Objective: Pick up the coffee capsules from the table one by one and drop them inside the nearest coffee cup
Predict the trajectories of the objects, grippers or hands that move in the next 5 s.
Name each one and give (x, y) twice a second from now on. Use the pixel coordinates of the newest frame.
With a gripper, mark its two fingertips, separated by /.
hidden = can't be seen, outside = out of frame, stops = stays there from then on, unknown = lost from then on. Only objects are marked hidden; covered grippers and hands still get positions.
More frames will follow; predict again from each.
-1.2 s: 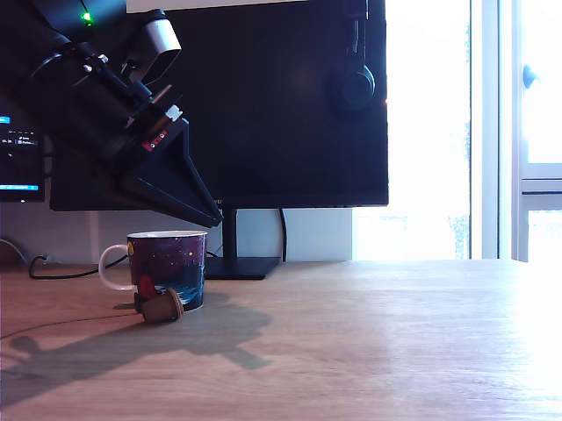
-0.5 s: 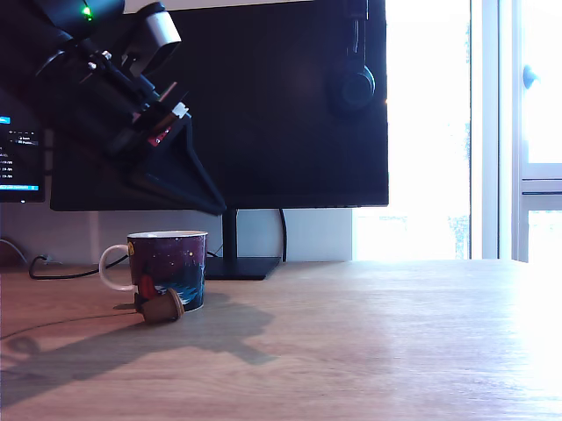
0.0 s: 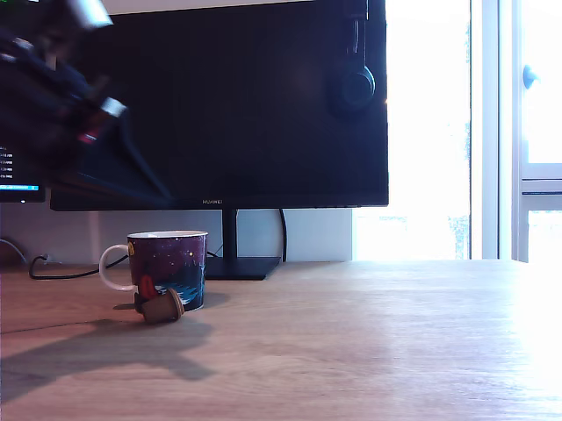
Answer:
brown coffee capsule: (162, 307) (162, 307) (162, 307) (162, 307) (162, 307) (162, 307) (163, 307) (169, 306) (178, 301) (186, 252) (171, 173)
gripper: (157, 205)/(158, 205) (92, 242)/(93, 241) (85, 249)/(95, 247) (88, 261)/(121, 258) (112, 288)/(149, 290) (121, 326)/(158, 331) (144, 322)/(180, 326) (155, 323)/(168, 325) (165, 323)/(175, 324) (185, 255)/(193, 254) (142, 189)/(153, 188)

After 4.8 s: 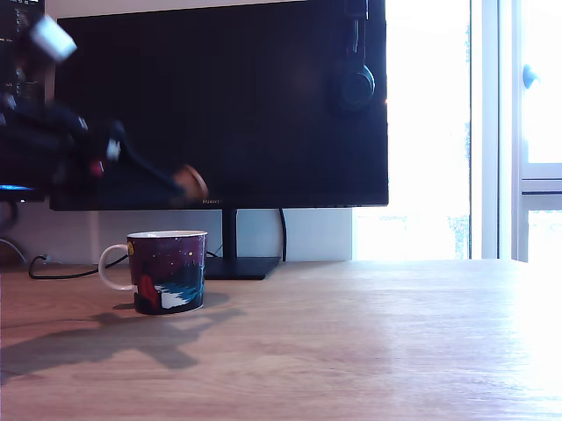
brown coffee capsule: (188, 186) (166, 174) (159, 175) (164, 200) (166, 208) (165, 208) (164, 208) hidden hidden hidden hidden
gripper: (162, 193)/(172, 192) (150, 176)/(161, 174) (138, 194)/(149, 191) (151, 210)/(162, 207) (154, 215)/(165, 212) (153, 216)/(165, 213) (150, 217)/(166, 213) (139, 221)/(177, 212) (156, 218)/(165, 215) (106, 185)/(106, 184) (22, 140)/(23, 140)

